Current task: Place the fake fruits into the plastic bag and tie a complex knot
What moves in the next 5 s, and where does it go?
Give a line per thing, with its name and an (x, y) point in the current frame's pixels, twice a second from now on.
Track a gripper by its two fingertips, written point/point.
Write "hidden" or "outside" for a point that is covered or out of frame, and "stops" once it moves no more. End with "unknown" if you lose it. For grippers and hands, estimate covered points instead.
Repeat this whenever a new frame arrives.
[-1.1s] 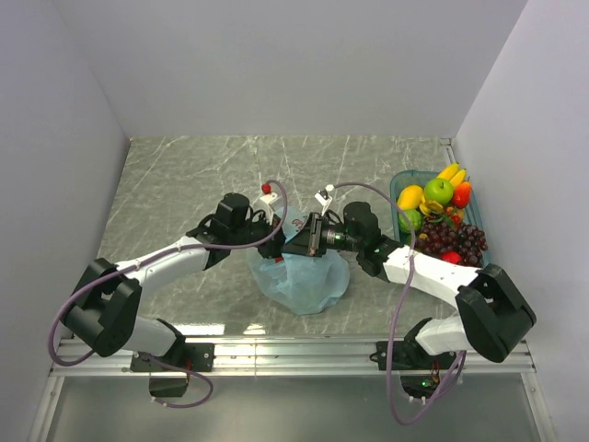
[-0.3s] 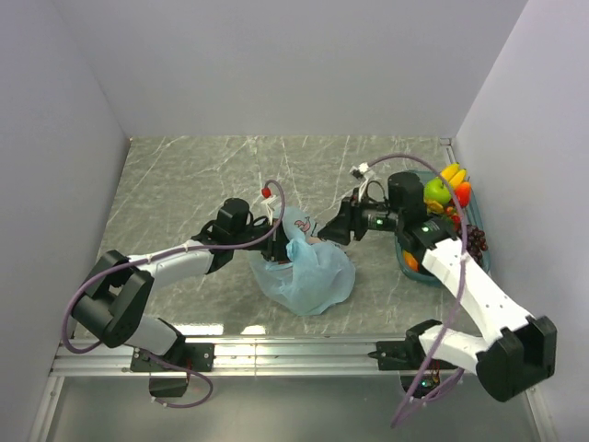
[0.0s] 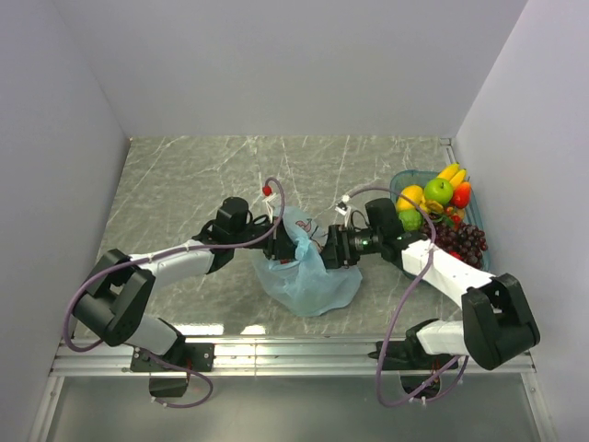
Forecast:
light blue plastic bag: (305, 268) (293, 272) (294, 271) (294, 271) (295, 271) (296, 271) (296, 272) (296, 271) (296, 270) (295, 268) (295, 262)
robot's left gripper: (306, 257)/(306, 257) (307, 256)/(307, 256) (304, 261)/(304, 261) (304, 261)/(304, 261) (302, 262)/(302, 262) (303, 264)/(303, 264) (299, 263)/(299, 264) (265, 241)/(266, 260) (280, 242)/(283, 258) (265, 240)/(265, 240) (242, 242)/(242, 242)
robot's right gripper: (311, 266)/(322, 264) (277, 264)/(284, 264) (304, 261)/(308, 257) (301, 261)/(304, 259) (304, 259)/(304, 259) (304, 258)/(305, 257) (304, 258)/(304, 258) (306, 250)/(306, 250) (305, 252)/(305, 252) (320, 255)/(320, 255) (349, 246)/(349, 246)

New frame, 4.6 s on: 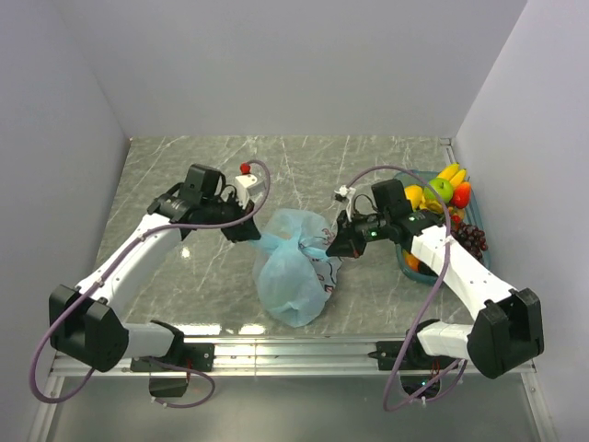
light blue plastic bag: (294, 267) (295, 261) (294, 263) (292, 264) (291, 257) (288, 241) (284, 235) (283, 235) (276, 198) (273, 189) (273, 189)
robot's left gripper: (259, 236)/(259, 236) (242, 243)/(242, 243) (241, 224)/(253, 242) (248, 233)/(257, 253) (251, 245)/(251, 245) (225, 222)/(225, 222) (215, 229)/(215, 229) (212, 224)/(212, 224) (210, 180)/(210, 180) (187, 172)/(208, 174) (162, 156)/(193, 164)
robot's right gripper: (328, 253)/(328, 253) (350, 249)/(350, 249) (339, 265)/(348, 246) (325, 274)/(332, 258) (329, 262)/(329, 262) (340, 233)/(340, 233) (347, 234)/(347, 234) (345, 225)/(345, 225) (330, 188)/(330, 188) (337, 191)/(355, 181) (350, 191)/(372, 177)

